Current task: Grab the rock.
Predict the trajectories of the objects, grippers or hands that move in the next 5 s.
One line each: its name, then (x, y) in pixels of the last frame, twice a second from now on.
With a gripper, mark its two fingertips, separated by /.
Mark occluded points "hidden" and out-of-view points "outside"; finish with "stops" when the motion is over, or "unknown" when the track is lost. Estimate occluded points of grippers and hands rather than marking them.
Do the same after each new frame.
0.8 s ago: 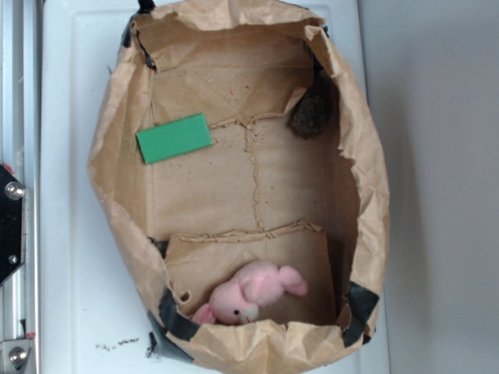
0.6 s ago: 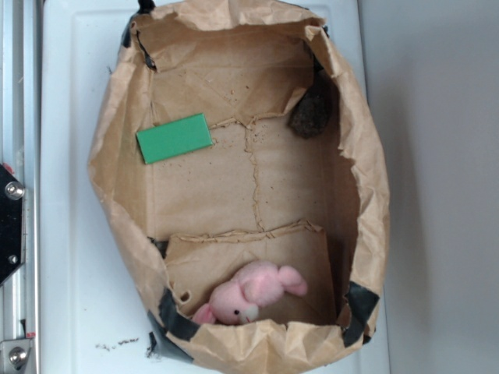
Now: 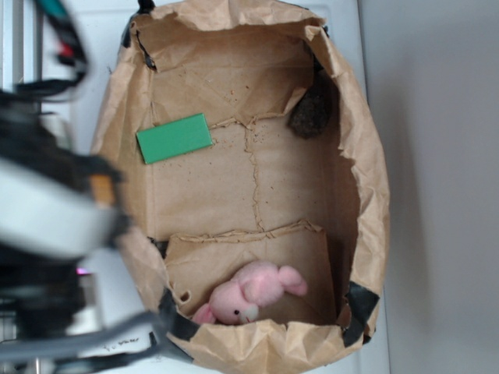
black robot gripper: (78, 292)/(56, 129) (222, 252)/(209, 111) (239, 225)/(223, 84) (253, 204)/(234, 62) (253, 204)/(234, 62) (270, 187)/(250, 69) (298, 183)/(277, 70) (306, 177)/(287, 75) (316, 168)/(300, 77) (320, 155)/(308, 81) (320, 140)/(312, 86)

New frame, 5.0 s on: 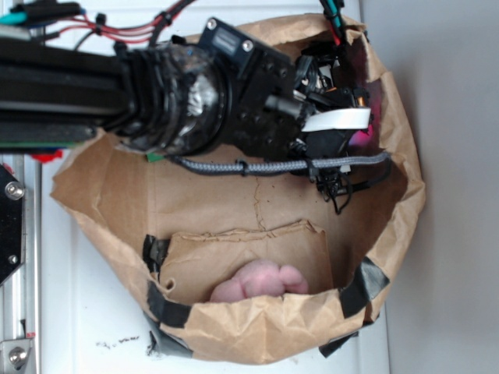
black robot gripper: (320, 140)/(312, 86) (307, 150)/(294, 89) (269, 157)/(258, 97) (245, 160)/(235, 98) (231, 172)/(220, 103) (226, 202)/(214, 126) (222, 220)/(212, 140) (224, 230)/(215, 148) (249, 230)/(238, 148) (255, 230)/(241, 148) (256, 230)/(242, 148)

